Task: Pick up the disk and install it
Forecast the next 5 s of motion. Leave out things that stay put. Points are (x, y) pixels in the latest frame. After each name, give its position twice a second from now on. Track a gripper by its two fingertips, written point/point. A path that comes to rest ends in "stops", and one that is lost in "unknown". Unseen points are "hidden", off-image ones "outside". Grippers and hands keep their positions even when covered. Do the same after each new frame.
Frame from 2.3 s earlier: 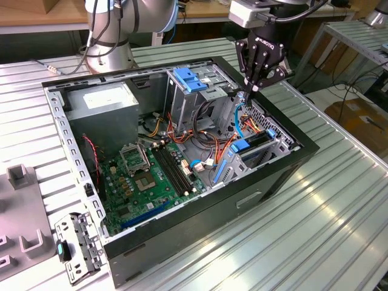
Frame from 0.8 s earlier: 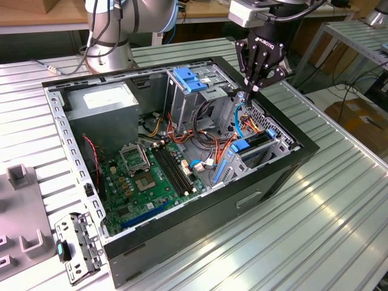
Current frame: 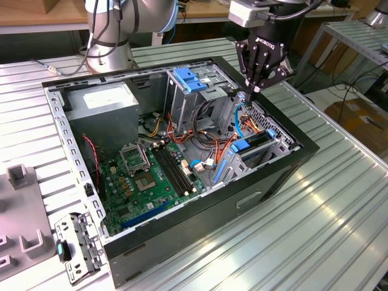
gripper: (252, 98)/(252, 98) (256, 100)/(256, 100) (248, 97)/(248, 97) (247, 98)/(247, 99) (244, 100)/(251, 104) (246, 103)/(250, 105) stops

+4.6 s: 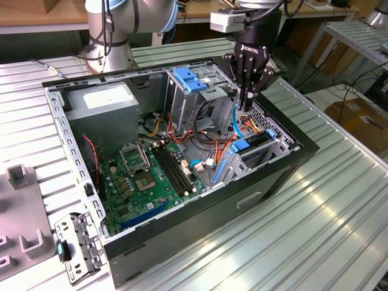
gripper: (246, 105)/(248, 106) (246, 105)/(248, 106) (247, 108)/(249, 110) (246, 110)/(248, 112) (244, 111)/(247, 113) (243, 111)/(245, 113) (251, 120)/(253, 122) stops

